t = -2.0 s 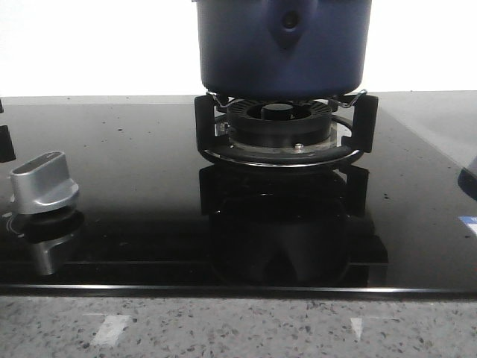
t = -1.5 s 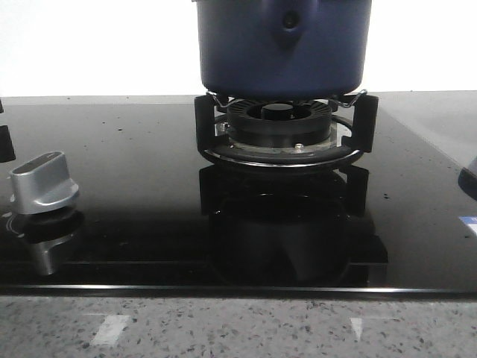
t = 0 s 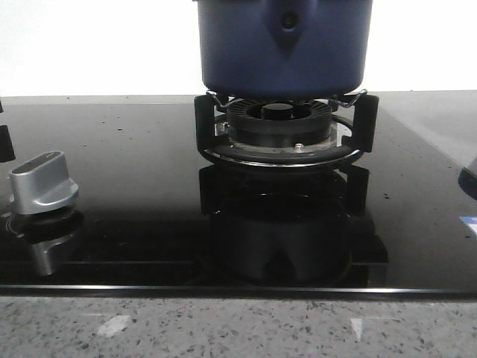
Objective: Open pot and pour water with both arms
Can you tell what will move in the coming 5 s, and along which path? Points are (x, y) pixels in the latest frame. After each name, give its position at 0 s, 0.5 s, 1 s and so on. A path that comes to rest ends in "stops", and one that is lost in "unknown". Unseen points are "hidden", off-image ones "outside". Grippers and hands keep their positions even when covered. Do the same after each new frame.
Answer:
dark blue pot: (285, 47) (285, 47) (285, 47) (285, 47) (286, 47) (289, 47) (292, 47) (296, 47) (299, 47) stops

